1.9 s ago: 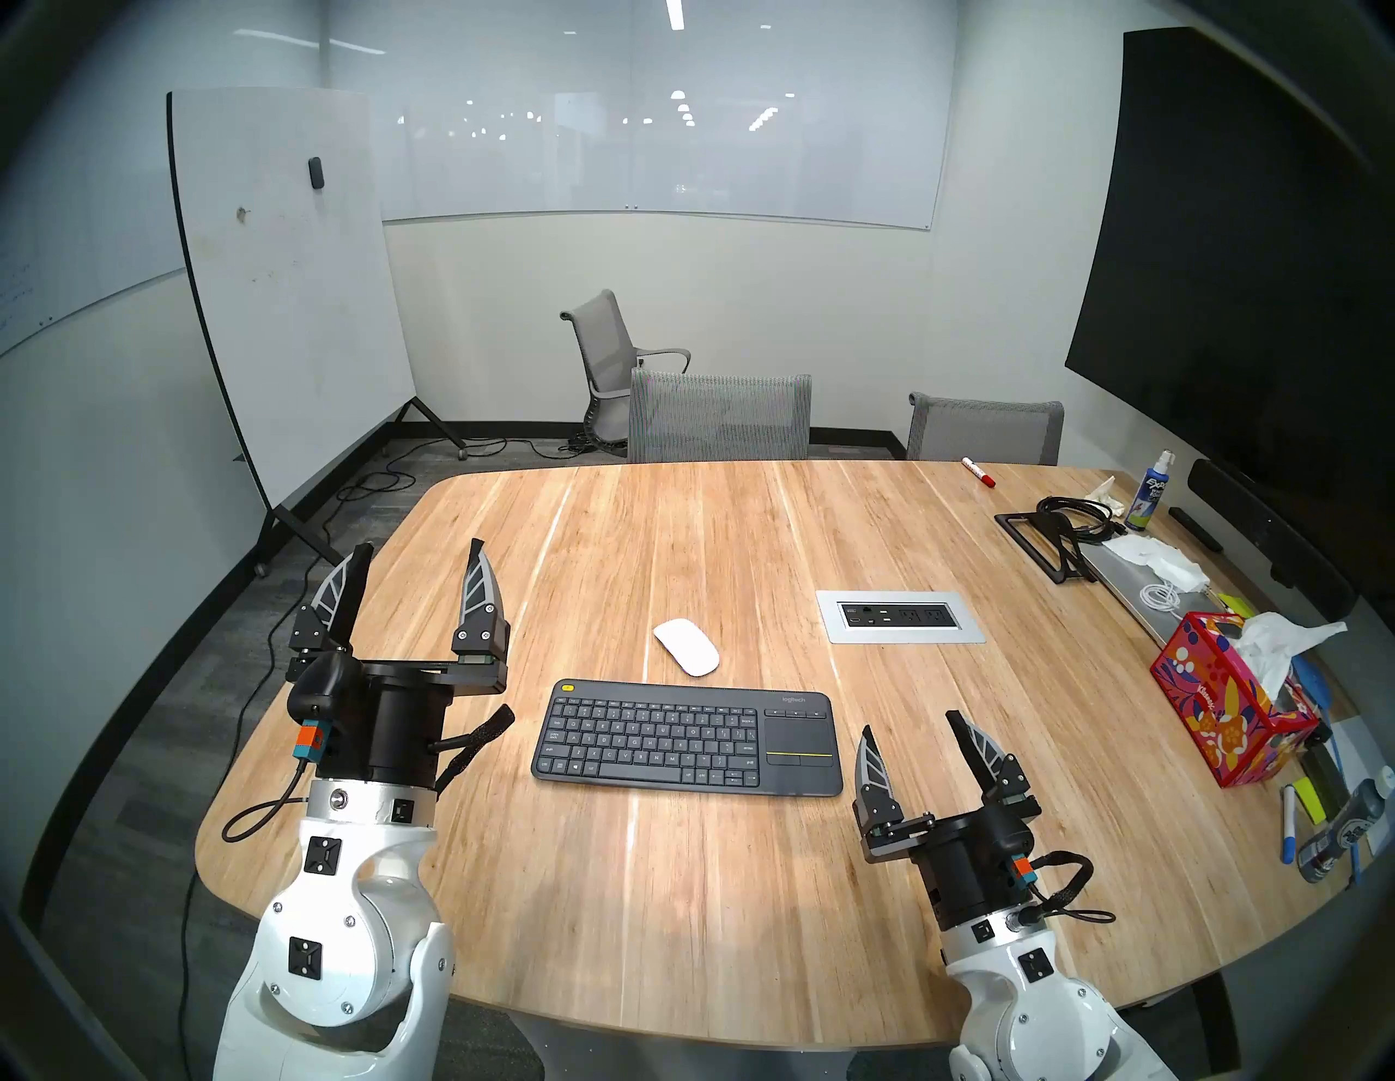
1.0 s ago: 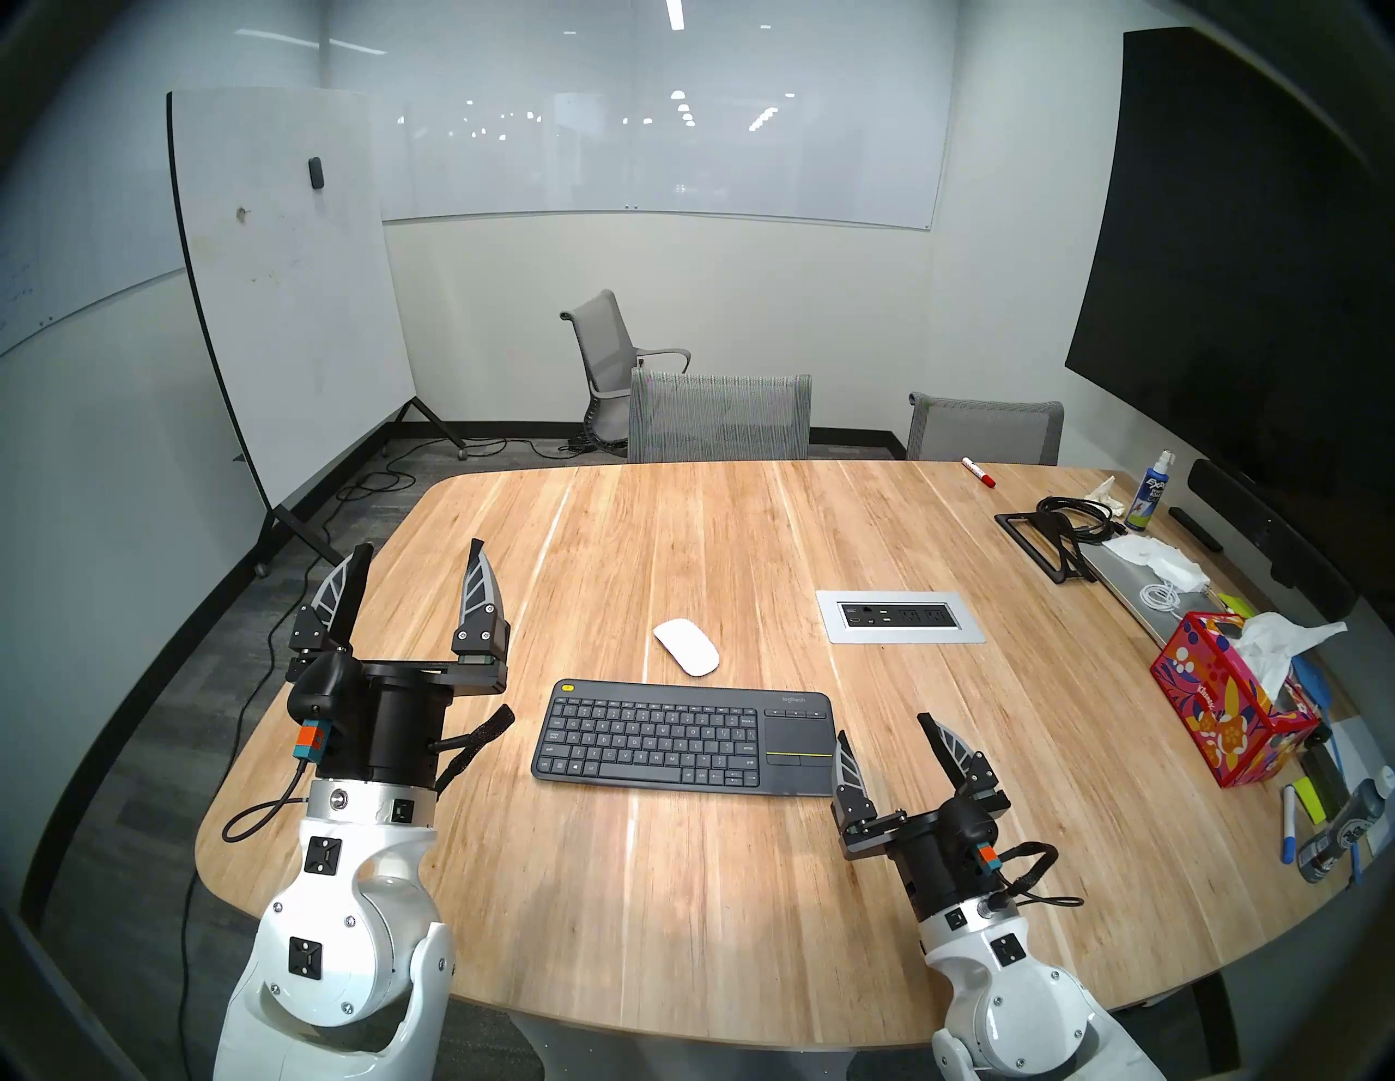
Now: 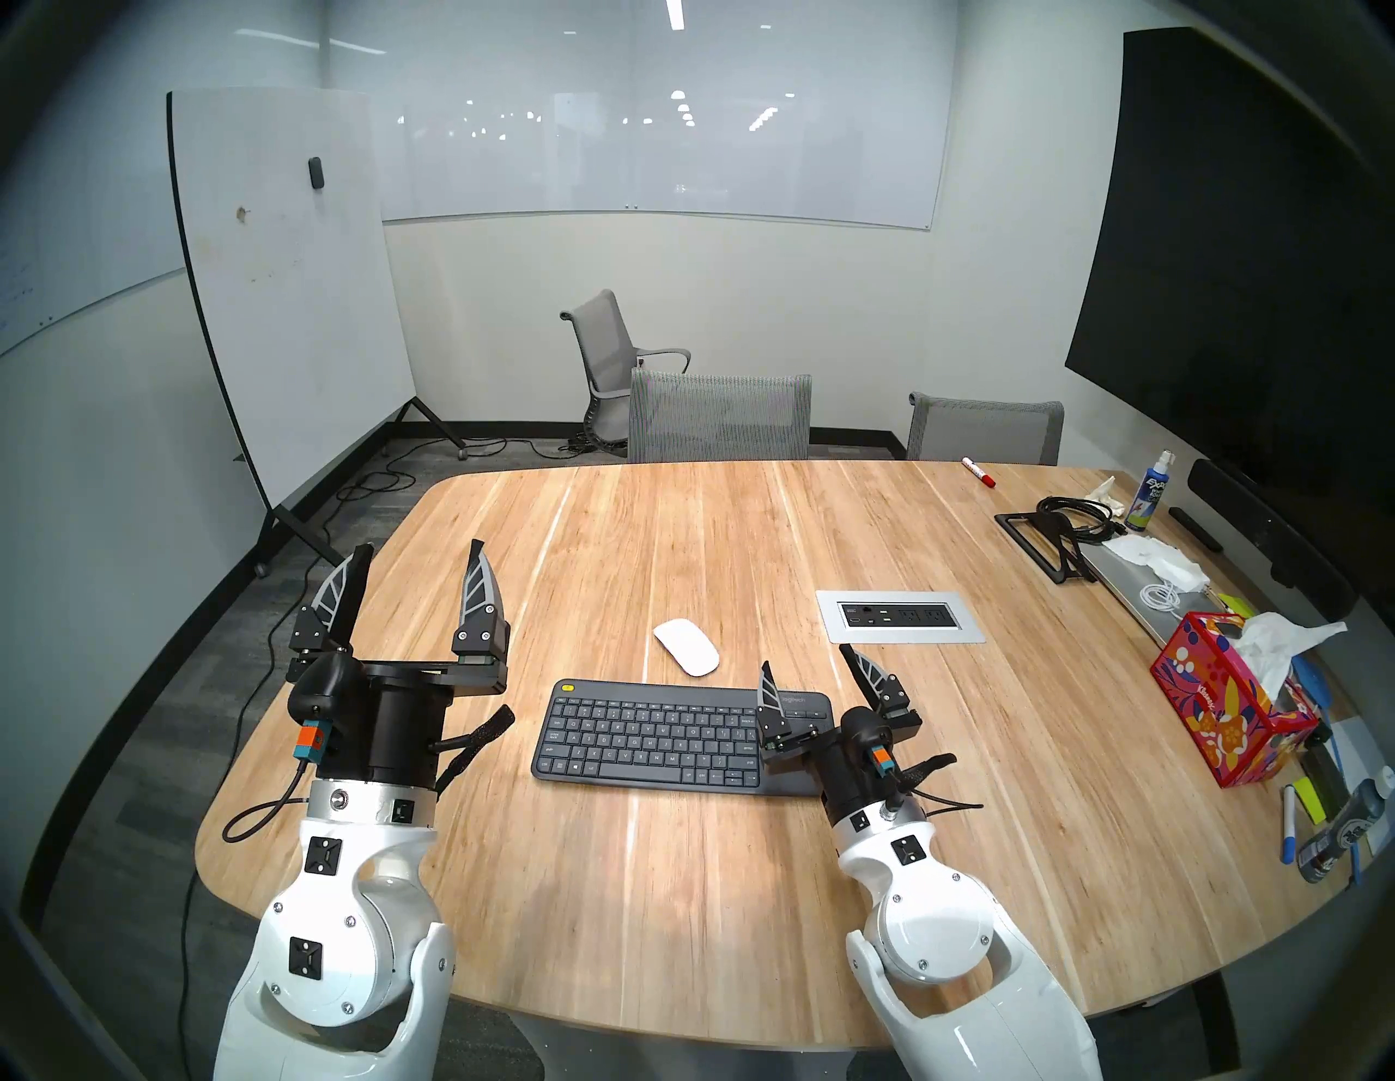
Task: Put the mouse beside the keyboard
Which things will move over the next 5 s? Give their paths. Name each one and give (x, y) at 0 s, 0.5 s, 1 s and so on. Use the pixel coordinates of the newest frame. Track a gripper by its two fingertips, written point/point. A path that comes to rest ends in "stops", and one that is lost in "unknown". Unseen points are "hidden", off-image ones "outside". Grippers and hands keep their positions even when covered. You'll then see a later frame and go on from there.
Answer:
robot's right gripper: (838, 647)/(767, 664) (822, 625)/(751, 640) (823, 616)/(752, 630) (819, 611)/(754, 626) (798, 599)/(736, 616) (794, 603)/(734, 620) (782, 605)/(725, 624) (771, 608)/(715, 628) (774, 621)/(719, 641) (760, 618)/(708, 642) (744, 609)/(692, 634)

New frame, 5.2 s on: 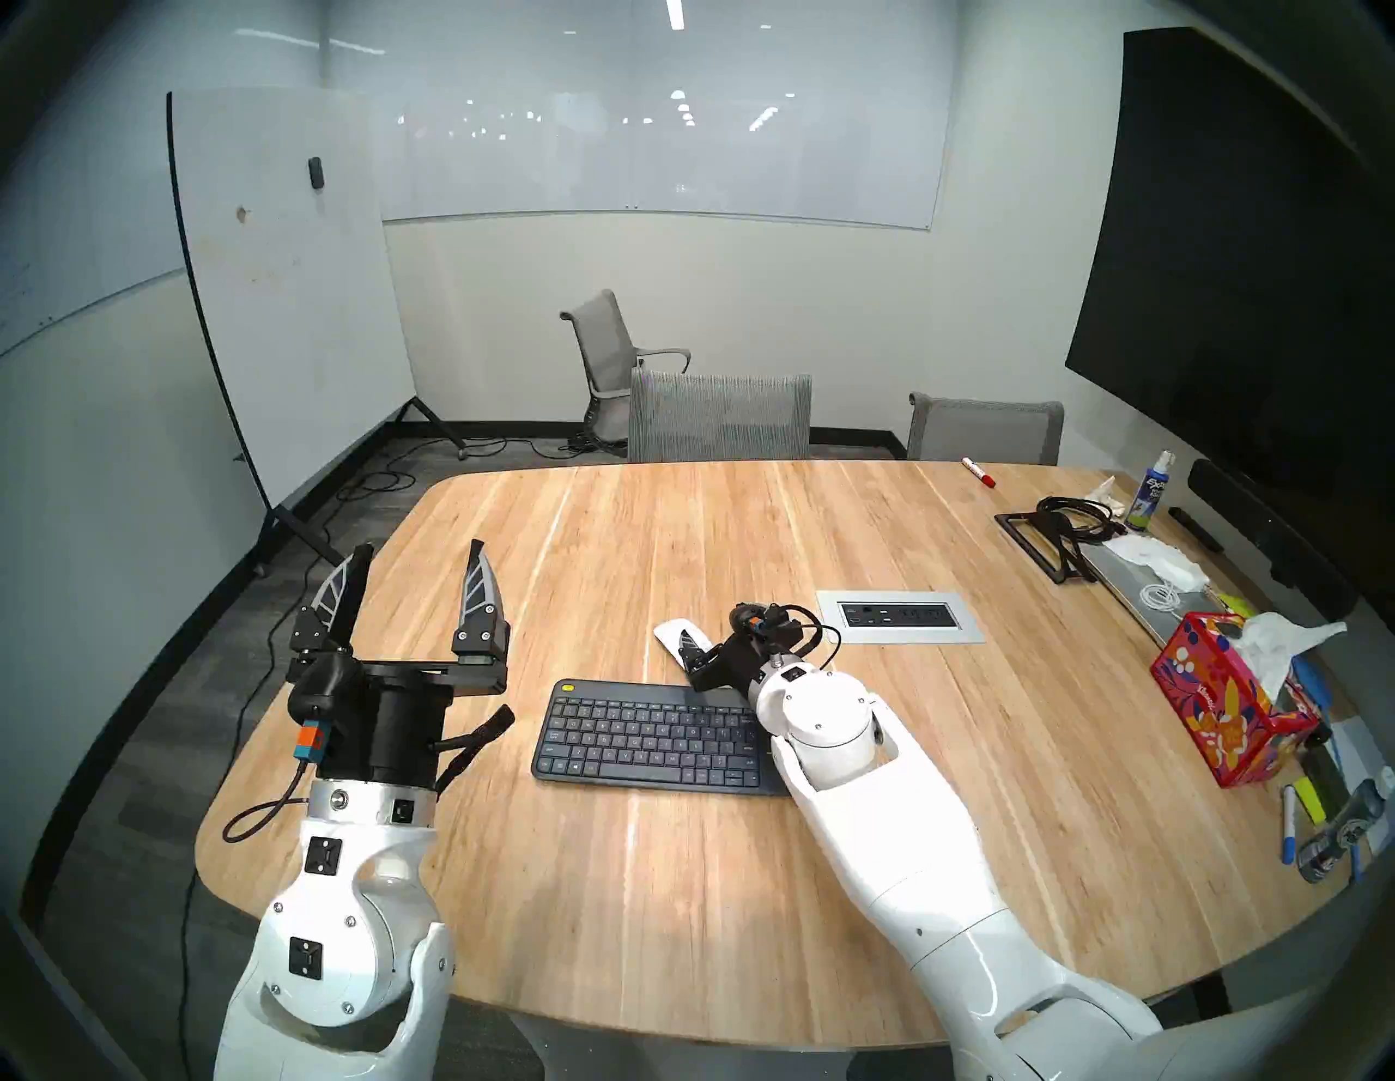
white computer mouse: (687, 647) (687, 647) (687, 647) (687, 647) (687, 647) (687, 647) (688, 646) (693, 637) (712, 623) (753, 611) (804, 608)
robot's right gripper: (736, 607)/(684, 632) (720, 615)/(672, 643) (722, 610)/(675, 637) (725, 612)/(678, 636) (713, 617)/(666, 642) (703, 628)/(657, 654) (707, 633)/(662, 655) (707, 628)/(663, 649) (706, 607)/(683, 617) (747, 596)/(723, 605) (810, 609)/(785, 615)

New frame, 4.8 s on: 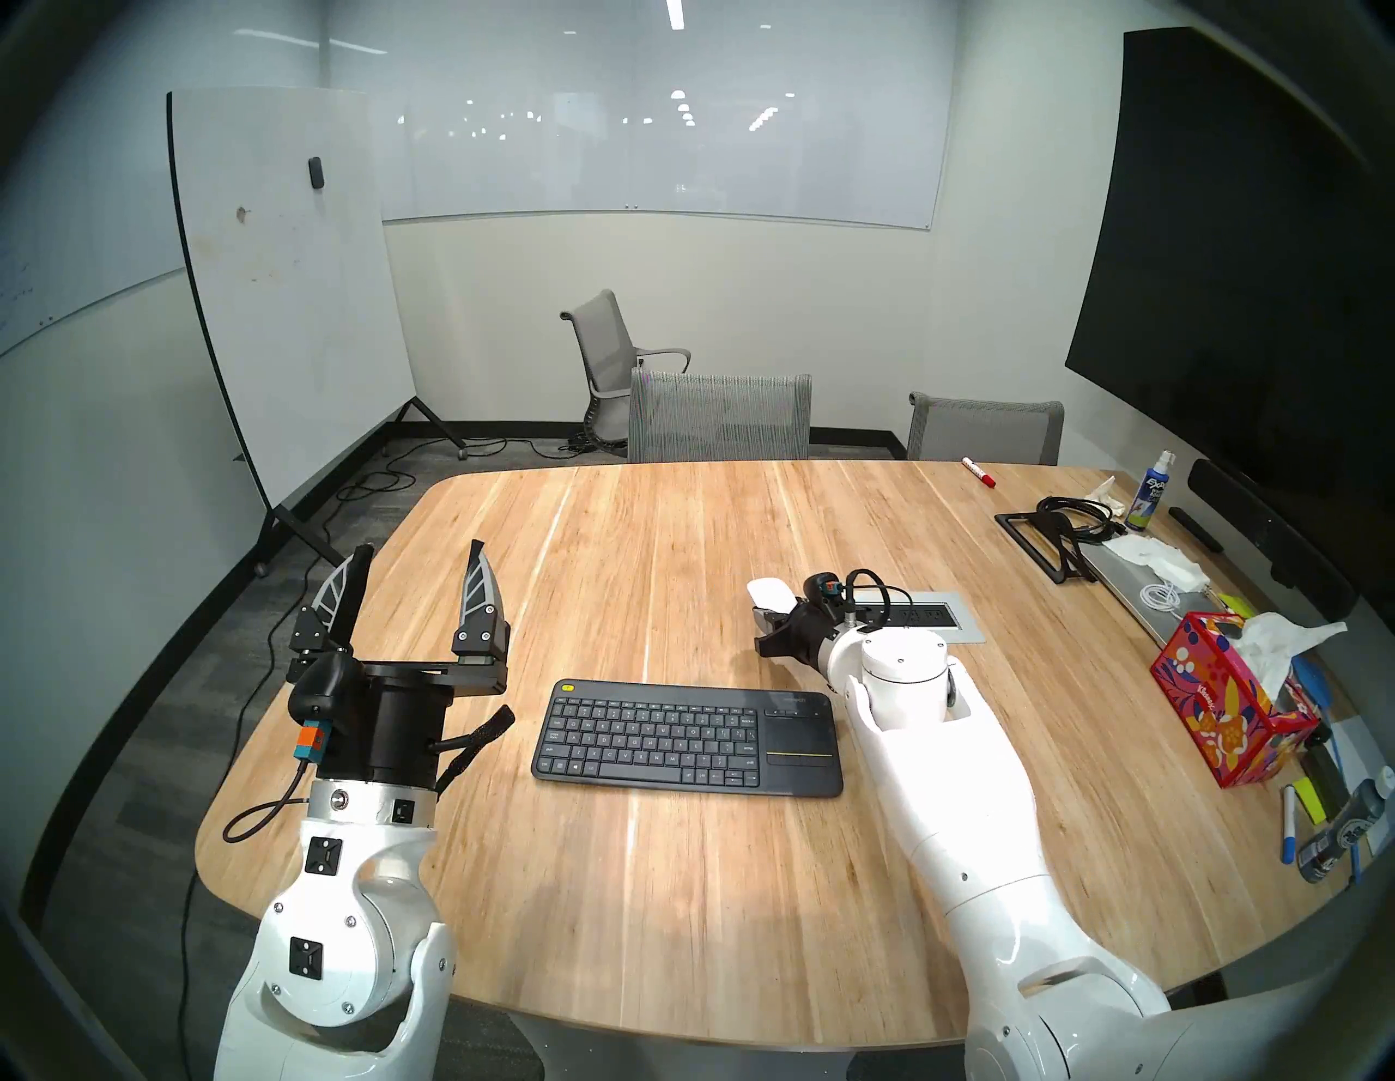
white computer mouse: (778, 604) (844, 615) (887, 625) (887, 667) (894, 676) (899, 692) (896, 702) (892, 706) (889, 719) stops
robot's right gripper: (783, 602)/(759, 609) (850, 617)/(825, 623) (894, 626)/(868, 632) (896, 666)/(869, 672) (901, 677)/(874, 681) (909, 691)/(882, 694) (903, 700)/(876, 703) (900, 704)/(872, 706) (897, 715)/(869, 718) stops

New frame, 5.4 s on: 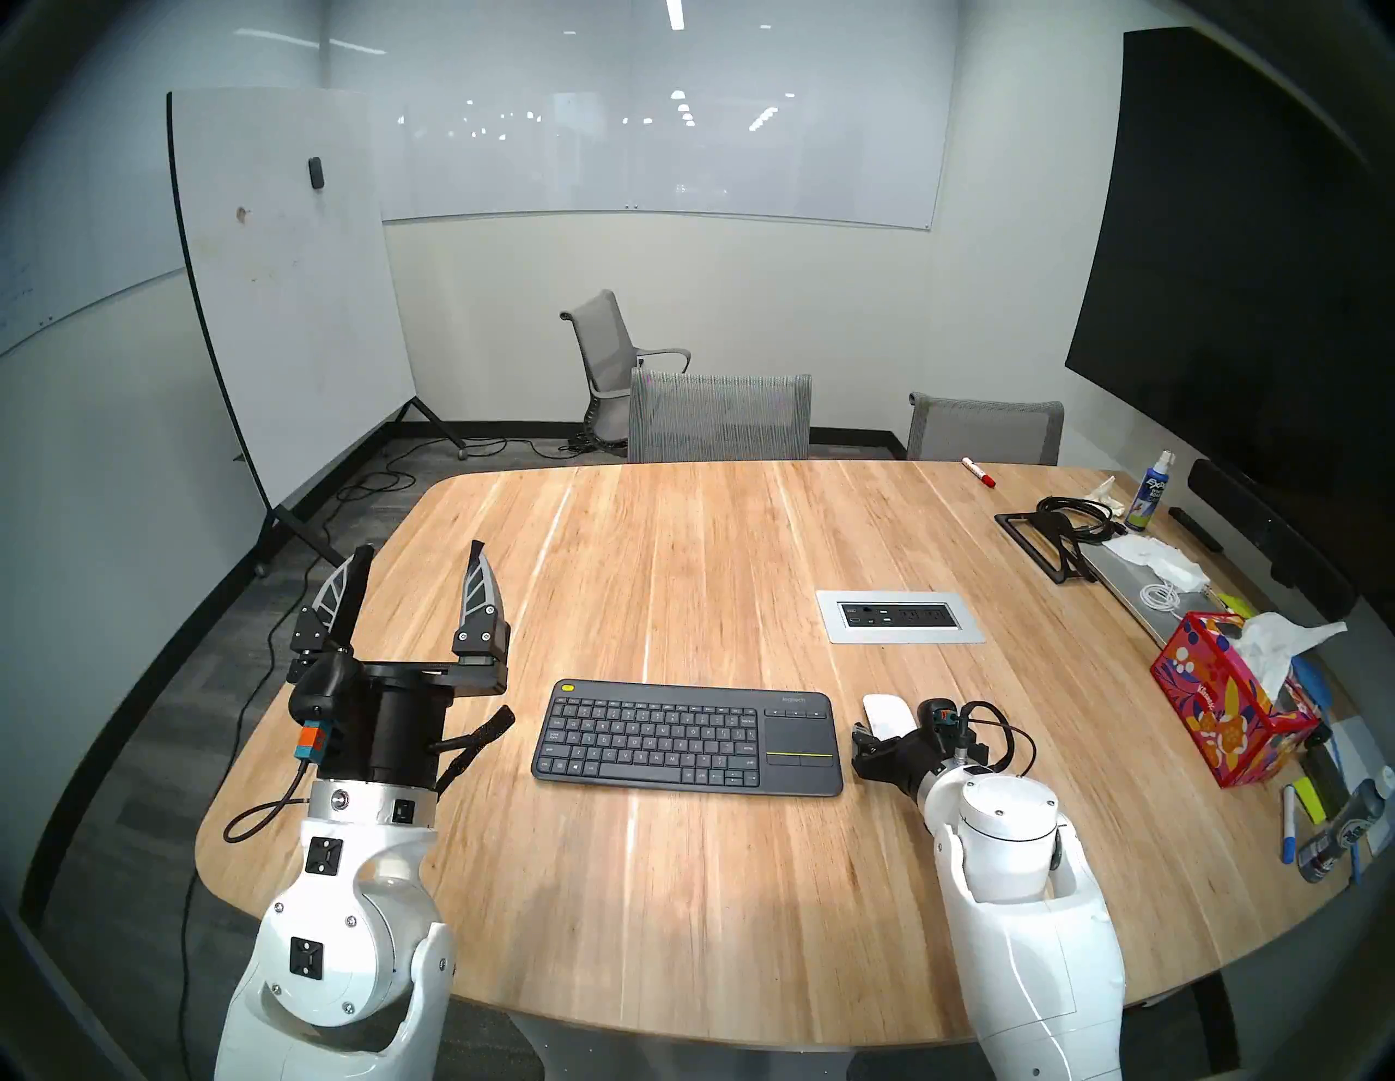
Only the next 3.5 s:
robot's right gripper: (903, 723)/(872, 726) (922, 712)/(863, 716) (946, 689)/(884, 693) (954, 700)/(888, 711) (966, 736)/(895, 753) (962, 728)/(888, 743) (974, 710)/(897, 724) (991, 707)/(910, 722)

